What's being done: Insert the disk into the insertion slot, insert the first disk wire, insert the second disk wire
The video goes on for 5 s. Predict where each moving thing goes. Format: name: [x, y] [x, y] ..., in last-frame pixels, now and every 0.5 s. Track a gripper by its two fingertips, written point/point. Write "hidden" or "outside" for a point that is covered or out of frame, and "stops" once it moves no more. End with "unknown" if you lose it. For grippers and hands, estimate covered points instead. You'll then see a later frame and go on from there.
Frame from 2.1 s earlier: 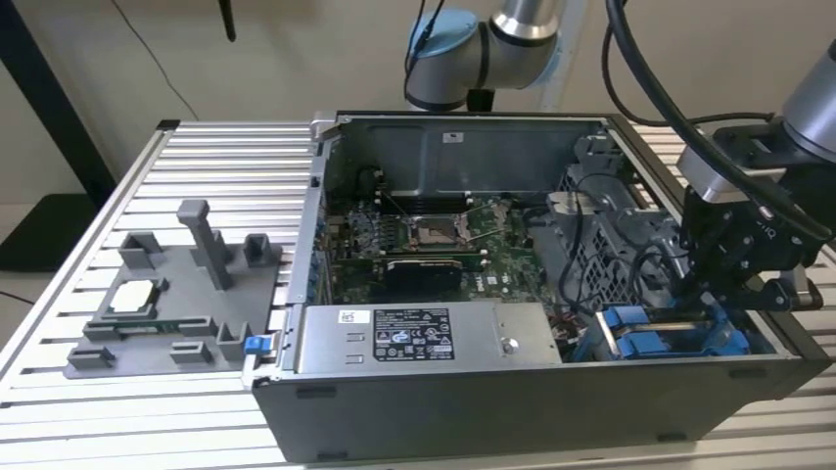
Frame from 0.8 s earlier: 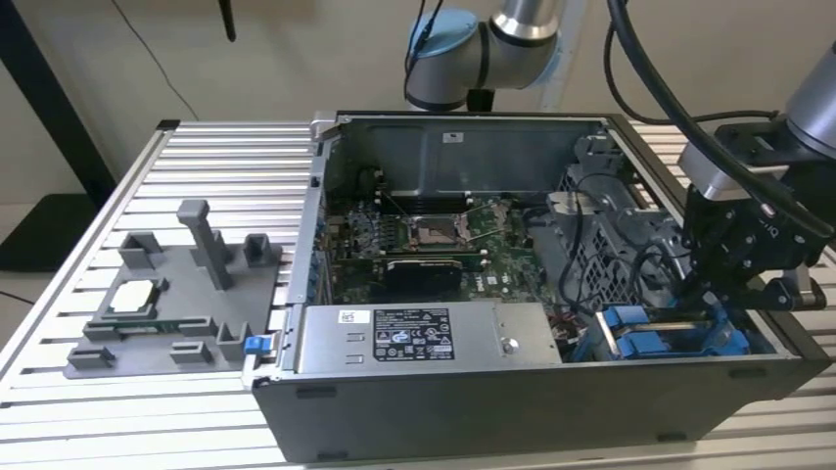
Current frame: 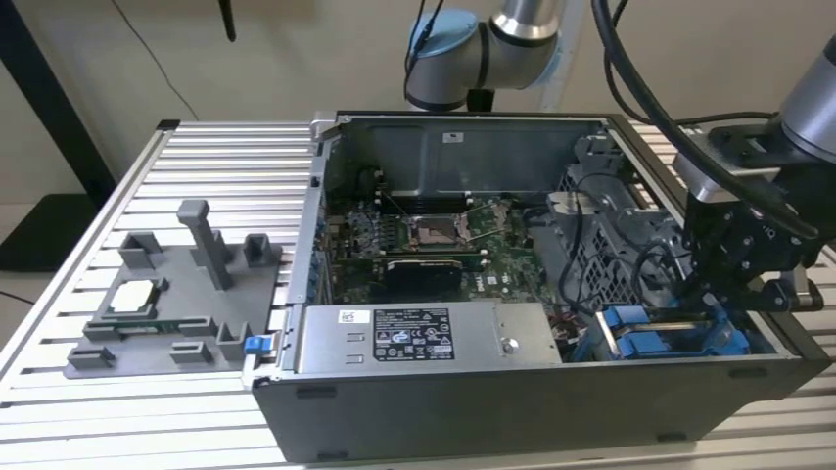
gripper: [691, 303]/[691, 303] [688, 306]/[688, 306] [679, 299]/[690, 317] [675, 252]/[726, 332] [680, 244]/[733, 323] [682, 240]/[736, 319] [683, 240]/[737, 319] [689, 239]/[744, 319] [698, 239]/[755, 318] [705, 235]/[764, 314] [712, 229]/[773, 309]

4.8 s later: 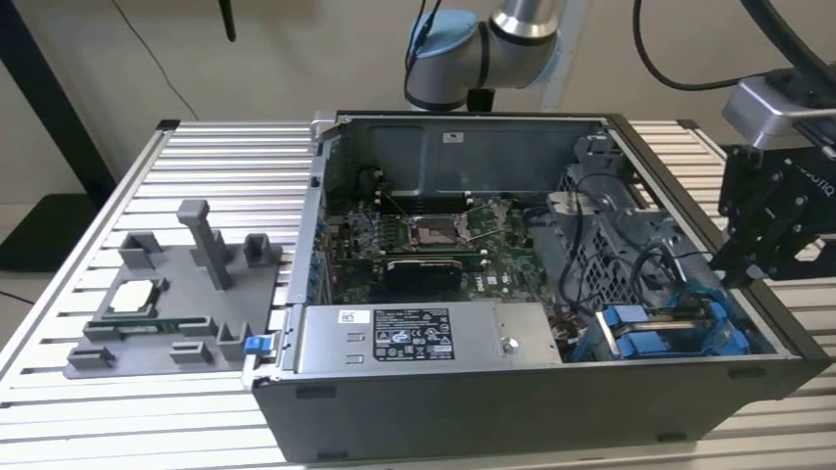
gripper: [709, 230]/[769, 309] [720, 229]/[782, 308] [724, 228]/[785, 307] [723, 224]/[781, 303] [723, 225]/[780, 304] [726, 235]/[769, 296] [738, 270]/[738, 270] [736, 268]/[736, 268] [722, 265]/[722, 265] [702, 261]/[702, 261] [681, 260]/[681, 260]

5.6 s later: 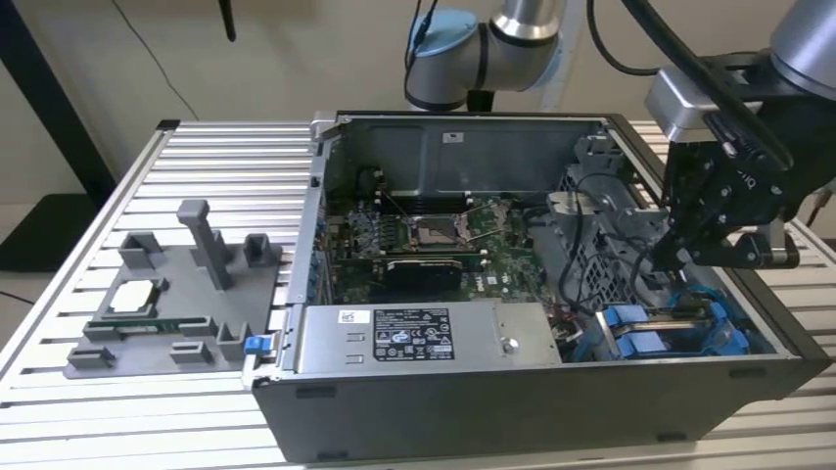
gripper: [665, 262]/[665, 262] [665, 262]/[665, 262] [663, 265]/[663, 265] [661, 271]/[661, 271] [658, 275]/[658, 275] [658, 276]/[658, 276] [658, 279]/[658, 279] [662, 285]/[662, 285] [666, 292]/[666, 292] [665, 297]/[665, 297] [671, 298]/[671, 298]

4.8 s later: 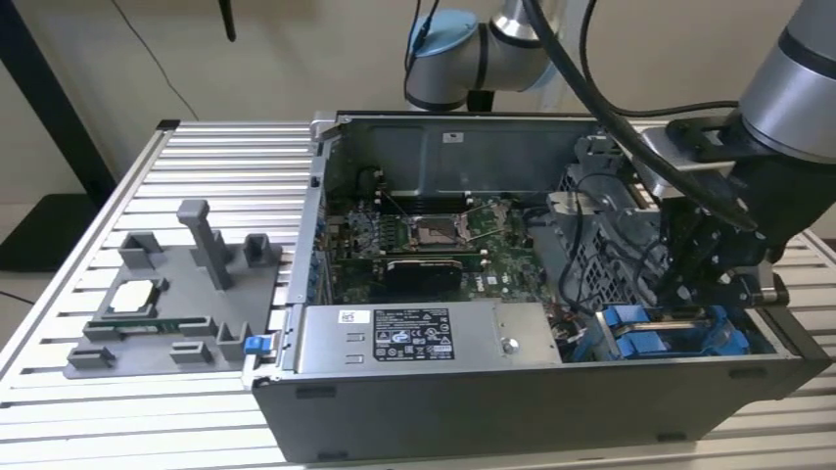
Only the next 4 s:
gripper: [669, 298]/[669, 298] [673, 298]/[673, 298] [674, 299]/[674, 299] [674, 300]/[674, 300] [673, 301]/[673, 301] [668, 294]/[678, 312] [662, 251]/[709, 331] [668, 241]/[717, 322] [673, 233]/[724, 314]

